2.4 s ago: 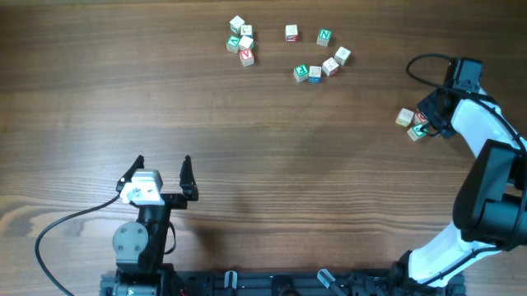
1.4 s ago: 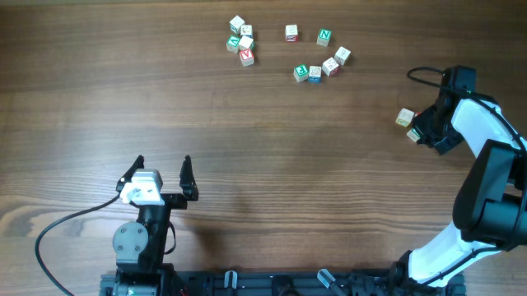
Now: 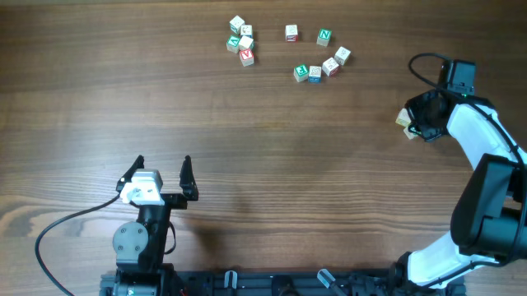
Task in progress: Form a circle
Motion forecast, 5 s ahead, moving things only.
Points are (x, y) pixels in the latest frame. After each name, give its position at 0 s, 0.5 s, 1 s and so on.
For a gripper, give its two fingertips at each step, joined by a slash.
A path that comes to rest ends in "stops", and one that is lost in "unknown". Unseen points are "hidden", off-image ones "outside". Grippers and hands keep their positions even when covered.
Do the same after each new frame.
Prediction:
right gripper: (421, 123)/(423, 127) (421, 123)/(423, 127) (421, 123)/(423, 127) (421, 124)/(423, 127) (421, 125)/(423, 129) (422, 124)/(422, 128) (423, 121)/(424, 125) (426, 127)/(427, 132) (445, 108)/(448, 111) (433, 110)/(436, 113) (431, 114)/(433, 118)

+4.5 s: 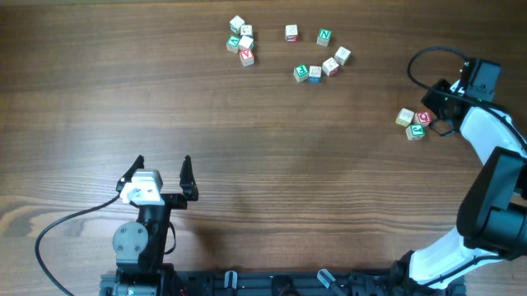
right gripper: (433, 110)/(436, 113) (431, 114)/(433, 118) (430, 114)/(432, 118) (430, 114)/(432, 118) (430, 114)/(432, 117) (431, 113)/(433, 116) (400, 105)/(402, 109) (387, 103)/(389, 107) (401, 108)/(403, 112) (415, 114)/(418, 117) (408, 146)/(410, 149)

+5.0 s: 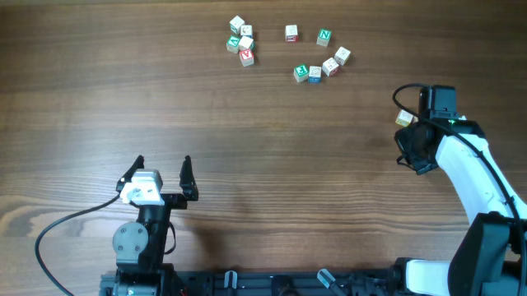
right gripper: (408, 146)/(410, 149) (416, 143)/(418, 146) (414, 141)/(417, 144) (413, 139)/(416, 142) (413, 140)/(416, 143) (413, 141)/(415, 145) (423, 115)/(426, 118) (427, 102)/(429, 105) (427, 104)/(429, 107) (431, 114)/(434, 117) (431, 118)/(433, 121)

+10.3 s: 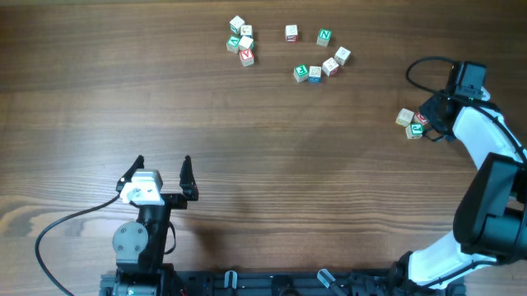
right gripper: (428, 117)/(431, 120) (427, 118)/(429, 121) (426, 119)/(429, 122) (427, 118)/(430, 122) (430, 116)/(432, 119) (429, 116)/(432, 119) (427, 117)/(430, 120) (429, 113)/(431, 116) (412, 113)/(414, 116) (414, 117)/(416, 120) (414, 117)/(417, 120)

